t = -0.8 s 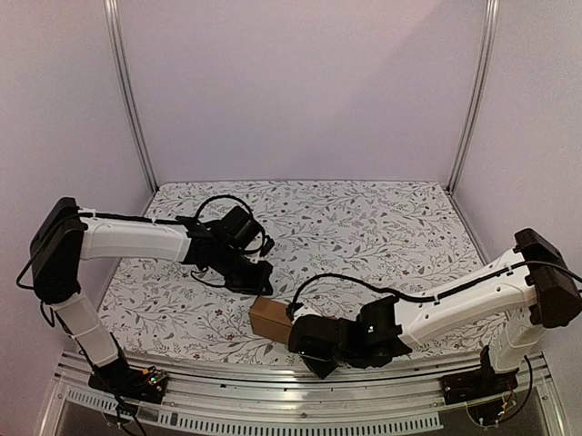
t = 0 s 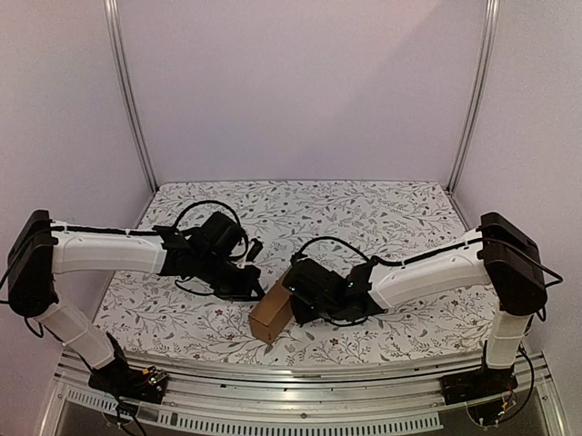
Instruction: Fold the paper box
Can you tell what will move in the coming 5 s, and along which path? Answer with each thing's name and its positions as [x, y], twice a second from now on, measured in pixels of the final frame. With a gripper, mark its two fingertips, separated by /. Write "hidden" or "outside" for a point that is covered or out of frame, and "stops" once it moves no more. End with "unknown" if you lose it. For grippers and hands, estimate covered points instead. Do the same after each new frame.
brown cardboard box: [278, 303] [276, 302] [276, 298] [279, 298] [279, 300] [279, 300] [283, 298] [296, 289] [302, 284] stops
robot's left gripper: [264, 298]/[264, 298] [262, 296]/[262, 296] [267, 292]/[267, 292] [272, 285]/[272, 285] [259, 274]/[260, 274] [250, 291]/[250, 291] [264, 295]/[265, 295] [279, 281]/[279, 281] [256, 257]/[269, 256] [191, 204]/[226, 201] [148, 215]/[179, 220]
robot's right gripper: [302, 301]/[302, 301] [297, 300]/[298, 300] [283, 311]/[283, 311] [292, 306]/[292, 306] [322, 304]/[323, 304] [311, 293]/[311, 293] [307, 293]/[307, 293] [320, 279]/[320, 279] [331, 252]/[362, 247] [380, 218]/[419, 214] [426, 220]/[463, 219]

